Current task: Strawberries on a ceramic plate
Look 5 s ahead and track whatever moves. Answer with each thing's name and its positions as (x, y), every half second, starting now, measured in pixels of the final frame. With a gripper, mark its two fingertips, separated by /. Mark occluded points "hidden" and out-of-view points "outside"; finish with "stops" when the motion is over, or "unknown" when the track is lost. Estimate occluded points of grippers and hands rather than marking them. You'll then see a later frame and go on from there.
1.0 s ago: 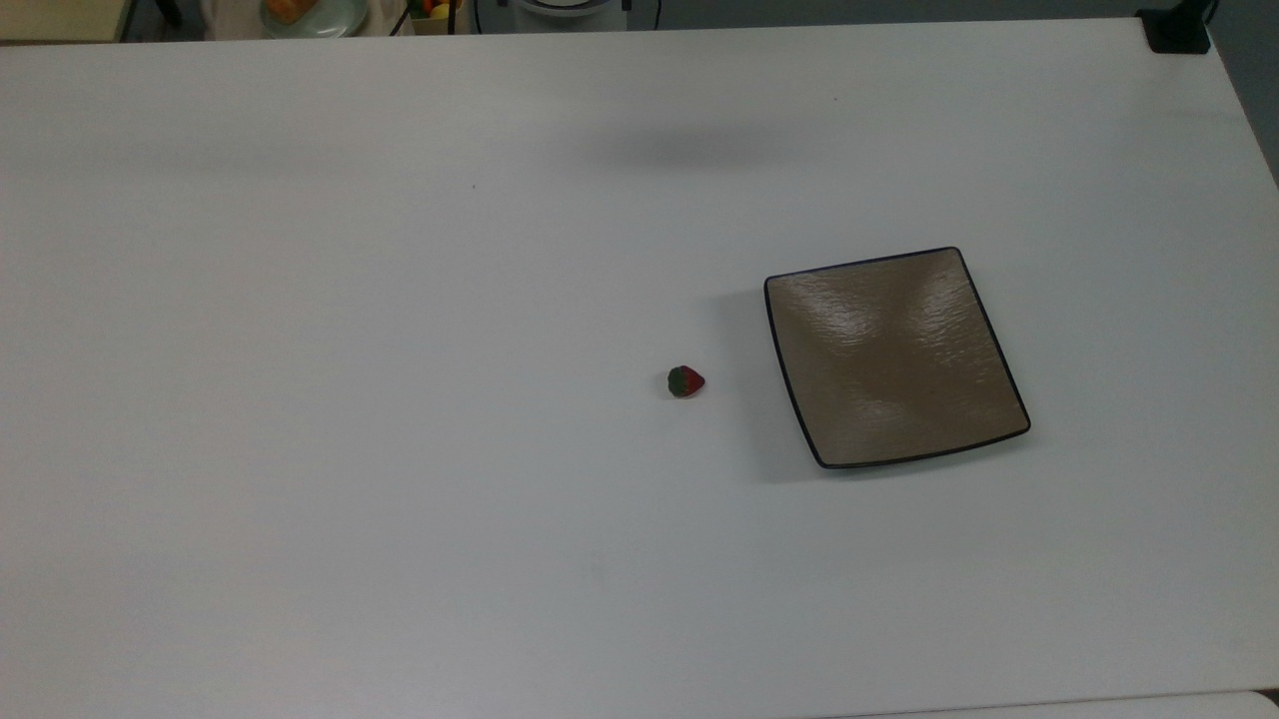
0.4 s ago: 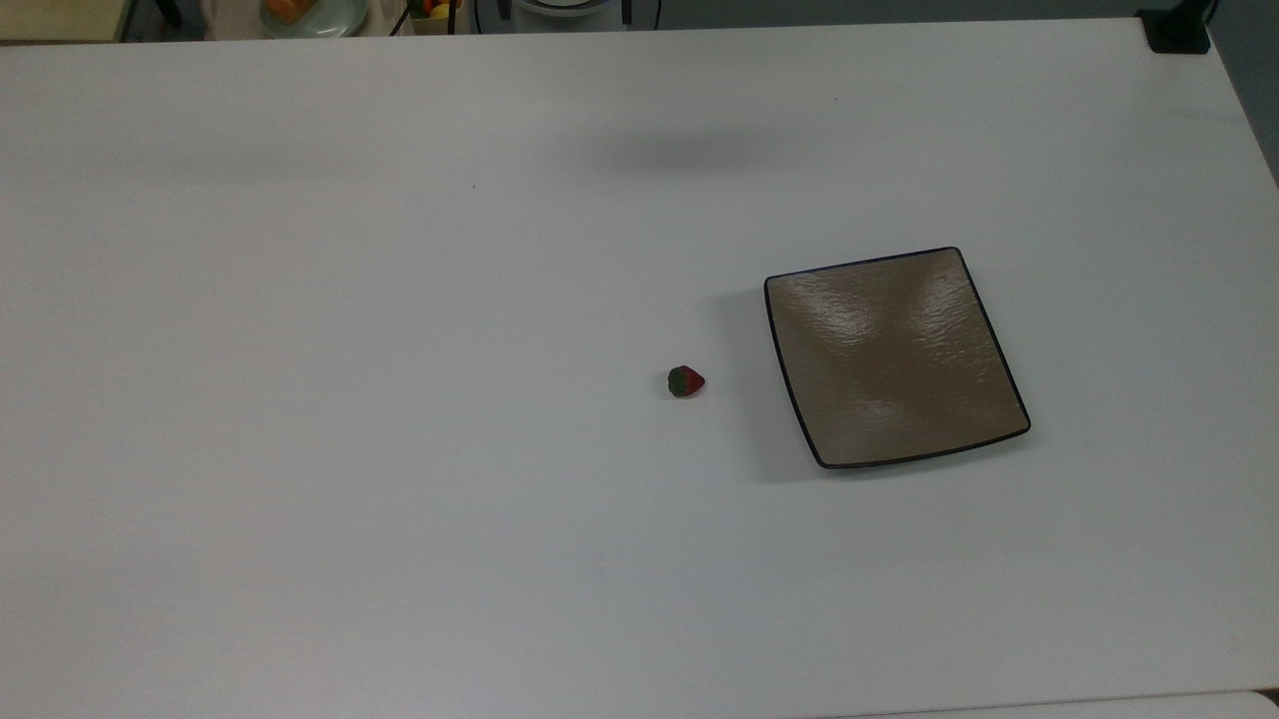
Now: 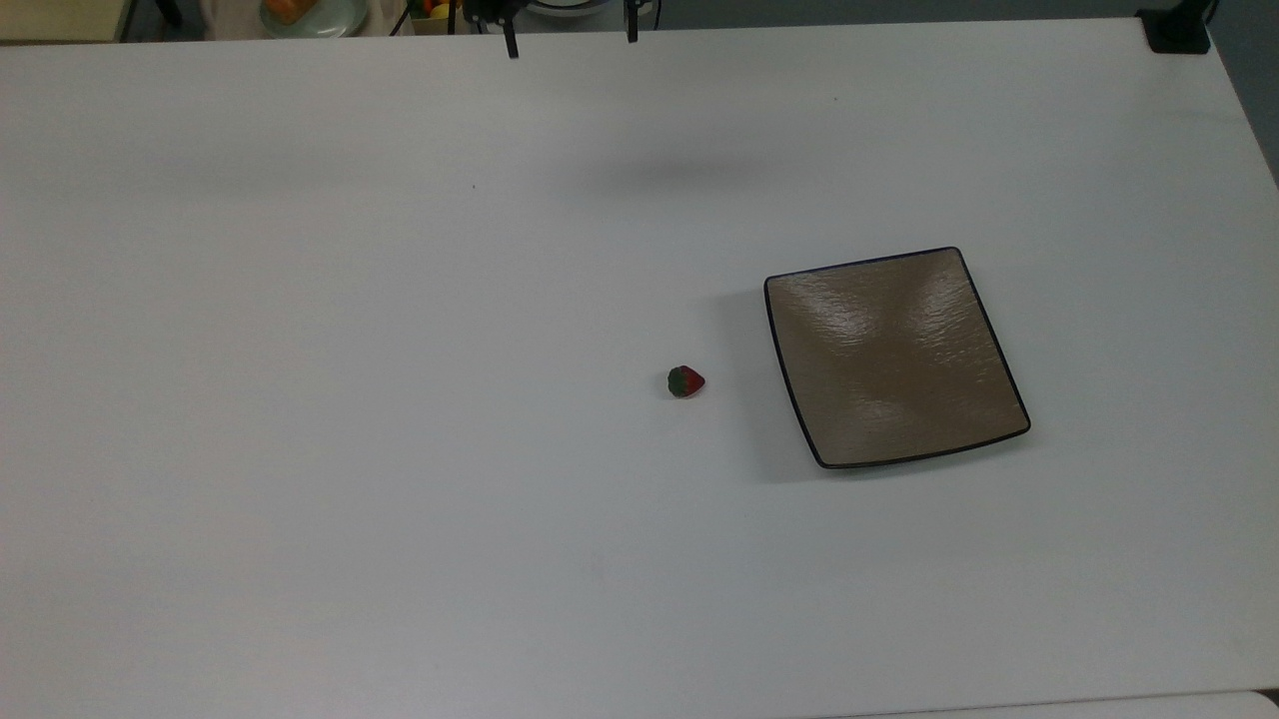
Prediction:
small red strawberry: (685, 382) (685, 382) (685, 382) (685, 382) (685, 382) (685, 382) (685, 382) (687, 381) (683, 357) (668, 311) (629, 181)
gripper: (517, 57)/(625, 41) (540, 171)/(631, 125) (583, 267)/(664, 221) (612, 325)/(687, 279) (631, 360)/(701, 314) (643, 380)/(710, 334) (649, 383)/(714, 337) (671, 382)/(704, 358) (676, 382)/(702, 365) (660, 336)/(689, 319) (603, 191)/(640, 177)

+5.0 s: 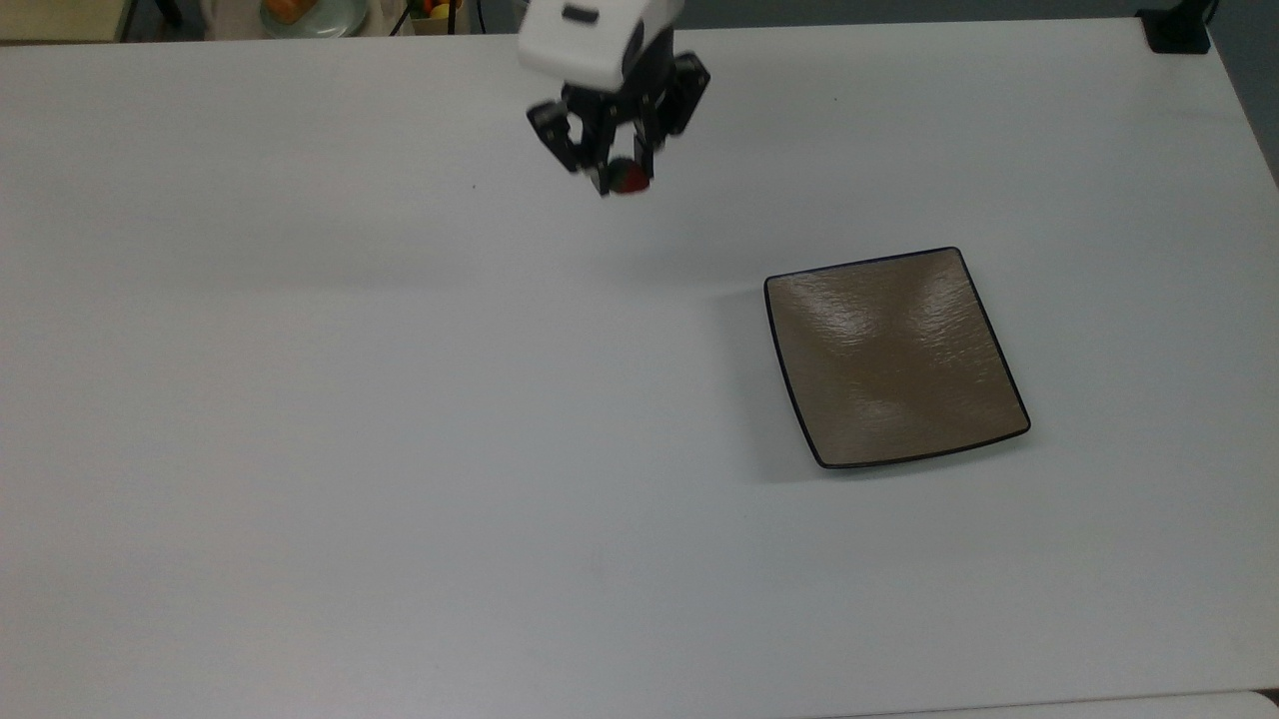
small red strawberry: (627, 176) (636, 127) (764, 185) (849, 265) (873, 321) (877, 354) (895, 362) (898, 370) stops
gripper: (602, 185)/(639, 171) (608, 136)/(648, 125) (741, 187)/(782, 184) (836, 275)/(875, 274) (856, 323)/(893, 321) (858, 346)/(895, 344) (837, 347)/(928, 341) (750, 275)/(850, 280) (602, 83)/(710, 105) outside (485, 29)/(600, 25)

